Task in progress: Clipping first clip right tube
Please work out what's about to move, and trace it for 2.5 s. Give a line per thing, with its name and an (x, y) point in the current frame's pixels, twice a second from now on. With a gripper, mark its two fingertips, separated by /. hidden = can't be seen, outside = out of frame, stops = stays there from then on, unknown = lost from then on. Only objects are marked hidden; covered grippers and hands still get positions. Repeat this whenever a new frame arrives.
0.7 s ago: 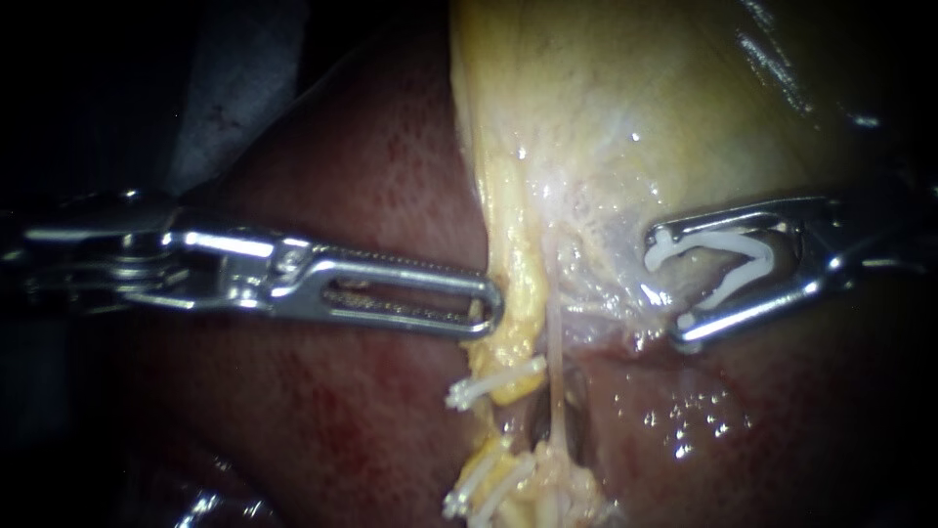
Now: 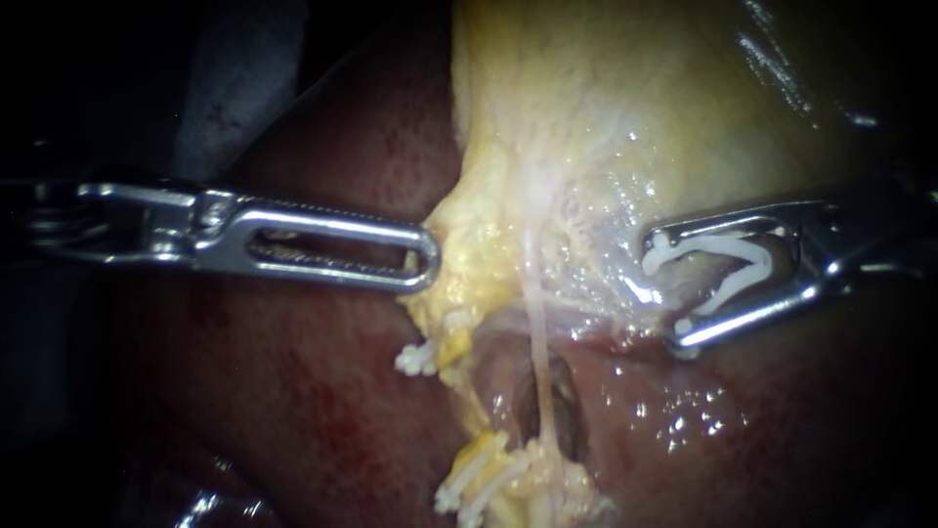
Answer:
white surgical clip: (711, 277) (663, 349) (612, 394) (582, 396) (559, 398) (554, 407)
right gripper: (643, 241)/(674, 349) (599, 308)/(623, 419) (555, 363)/(570, 458) (529, 373)/(544, 456) (507, 374)/(516, 453) (501, 404)/(504, 438)

